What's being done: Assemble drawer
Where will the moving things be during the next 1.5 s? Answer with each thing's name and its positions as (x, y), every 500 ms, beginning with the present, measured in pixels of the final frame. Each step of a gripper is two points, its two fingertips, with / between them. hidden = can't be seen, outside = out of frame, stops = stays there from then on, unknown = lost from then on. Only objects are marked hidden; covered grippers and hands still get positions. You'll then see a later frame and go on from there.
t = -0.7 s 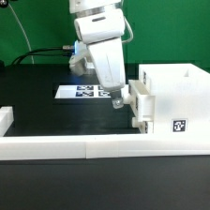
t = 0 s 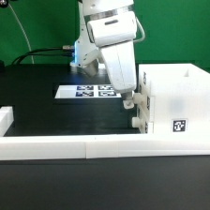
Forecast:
gripper: (128, 106)/(125, 95) (98, 91)/(100, 83) (86, 70)/(92, 65) (85, 71)/(91, 66)

